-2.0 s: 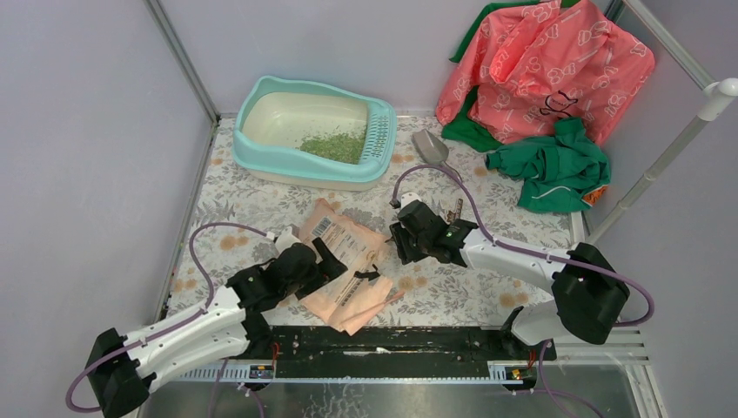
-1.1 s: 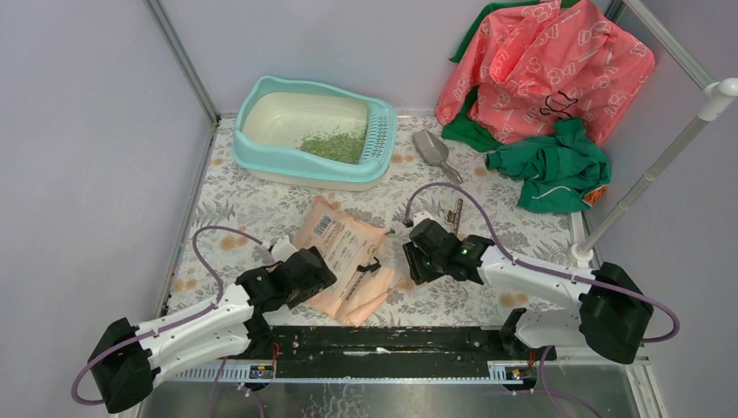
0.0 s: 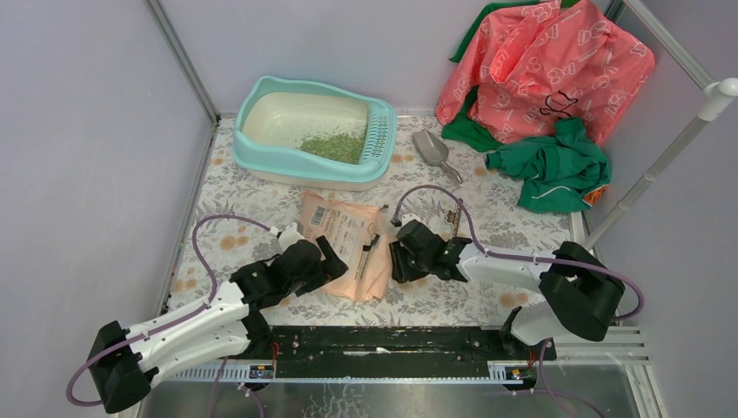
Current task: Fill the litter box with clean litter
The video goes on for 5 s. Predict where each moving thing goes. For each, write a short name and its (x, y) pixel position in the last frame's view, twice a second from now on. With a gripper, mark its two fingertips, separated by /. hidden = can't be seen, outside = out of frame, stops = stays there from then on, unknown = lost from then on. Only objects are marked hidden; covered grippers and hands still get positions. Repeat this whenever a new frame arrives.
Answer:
robot's left gripper: (319, 280)/(345, 267) (318, 279)/(344, 266) (318, 272)/(344, 259) (343, 264)/(343, 264) (349, 270)/(349, 270) (348, 273)/(348, 273) (347, 274)/(347, 274) (347, 274)/(347, 274) (346, 274)/(346, 274) (347, 272)/(347, 272) (359, 262)/(359, 262)
robot's right gripper: (393, 275)/(403, 272) (362, 257)/(372, 253) (342, 258)/(352, 253) (341, 260)/(351, 255) (350, 253)/(359, 248) (379, 211)/(379, 211) (382, 212)/(382, 212) (374, 209)/(374, 209) (370, 211)/(370, 211) (364, 219)/(364, 219) (364, 219)/(364, 219)

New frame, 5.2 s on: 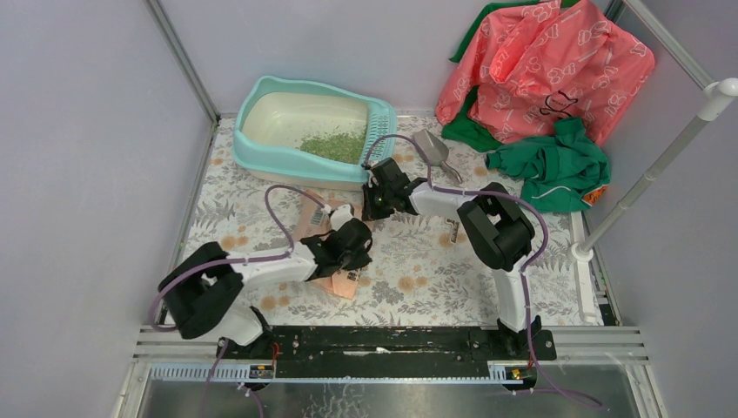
robot's left gripper: (367, 257)/(367, 257) (373, 246)/(373, 246) (359, 237)/(359, 237) (356, 238)/(356, 238) (354, 237)/(354, 237) (352, 239)/(352, 239) (336, 239)/(342, 236) (318, 248)/(337, 240) (317, 249)/(332, 243) (328, 239)/(332, 238) (328, 250)/(332, 249)
robot's right gripper: (364, 219)/(364, 219) (364, 219)/(364, 219) (364, 219)/(364, 219) (366, 217)/(366, 217) (363, 210)/(363, 210) (367, 211)/(369, 211) (381, 223)/(391, 221) (389, 253)/(407, 251) (382, 254)/(396, 254) (377, 250)/(389, 252) (371, 247)/(381, 250)

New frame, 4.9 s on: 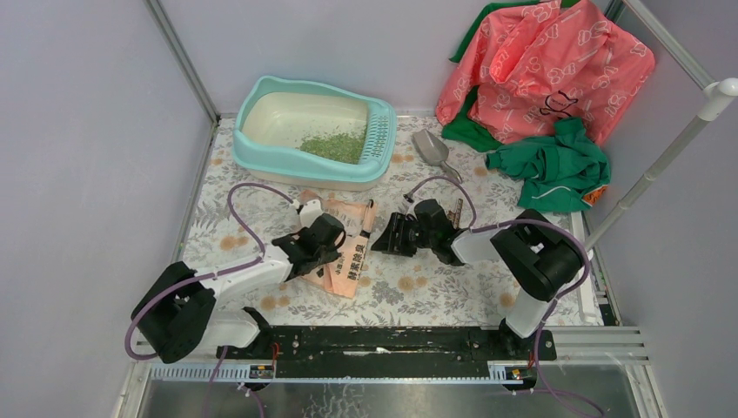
peach litter bag: (334, 245) (334, 245) (334, 245) (334, 245) (333, 245) (331, 244) (328, 243) (325, 243) (325, 243) (329, 246) (356, 249)
robot's left gripper: (328, 250)/(332, 249) (326, 250)/(330, 248) (325, 249)/(329, 248) (324, 250)/(328, 249) (324, 250)/(328, 249) (324, 250)/(327, 249) (323, 250)/(326, 248) (322, 249)/(326, 248) (323, 250)/(326, 248) (320, 244)/(326, 242) (313, 241)/(321, 238)
robot's right gripper: (372, 247)/(383, 250) (357, 246)/(367, 248) (348, 248)/(354, 251) (362, 243)/(365, 245) (360, 231)/(363, 233) (357, 224)/(359, 225) (351, 219)/(353, 221) (347, 218)/(349, 219) (343, 218)/(344, 219) (348, 223)/(348, 223) (375, 221)/(375, 221)

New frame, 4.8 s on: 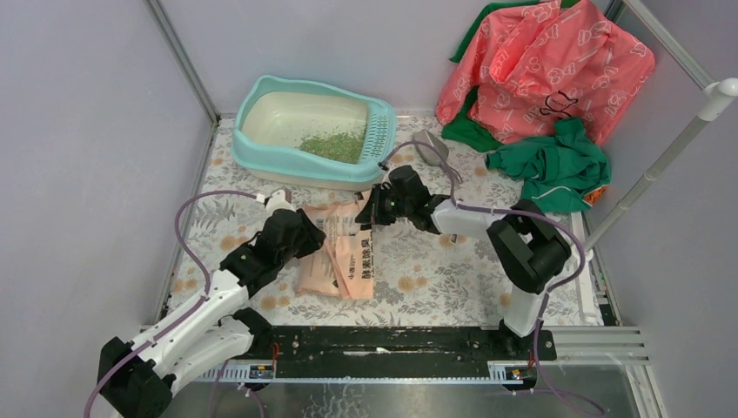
peach litter bag: (336, 249) (369, 248) (374, 247) (372, 248) (392, 243) (391, 245) (386, 244) (385, 238) (380, 228) (375, 216) (377, 213)
robot's left gripper: (316, 236)/(323, 234) (311, 242)/(323, 237) (310, 246)/(324, 240) stops
robot's right gripper: (357, 220)/(357, 220) (388, 212)/(388, 212) (379, 209)/(379, 209) (364, 208)/(364, 208) (374, 204)/(374, 204) (380, 200)/(380, 200) (370, 199)/(370, 199) (372, 198)/(372, 198) (360, 192)/(360, 192) (363, 178)/(363, 178) (365, 174)/(365, 174)

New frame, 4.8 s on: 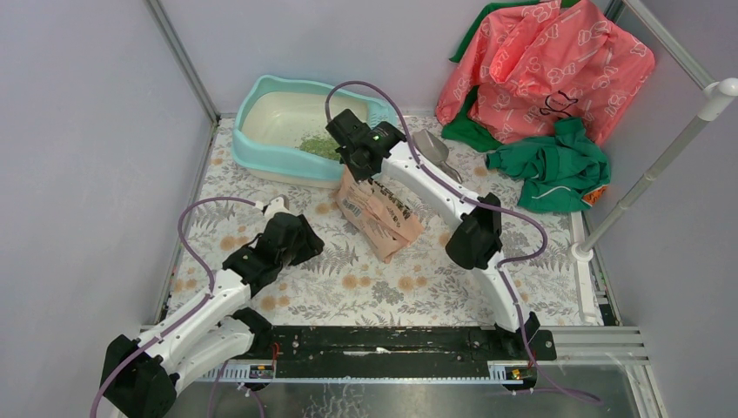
robot's right gripper: (366, 174)/(366, 174) (363, 175)/(363, 175) (359, 182)/(366, 178) (362, 175)/(378, 168) (359, 160)/(374, 155) (354, 166)/(363, 163) (349, 161)/(353, 160) (348, 163)/(350, 162) stops

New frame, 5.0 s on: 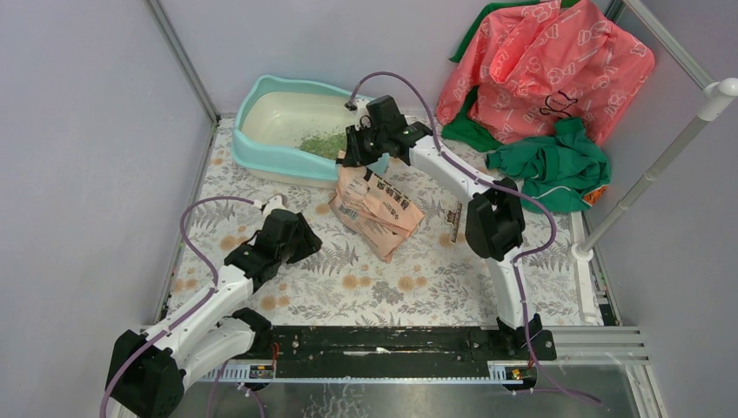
robot's right gripper: (344, 165)/(347, 164) (345, 167)/(346, 167) (347, 168)/(347, 168) (341, 173)/(355, 167) (367, 148)/(388, 143) (433, 183)/(457, 184) (448, 213)/(468, 214) (444, 216)/(461, 217) (444, 214)/(456, 214) (449, 213)/(454, 213) (458, 209)/(458, 209)

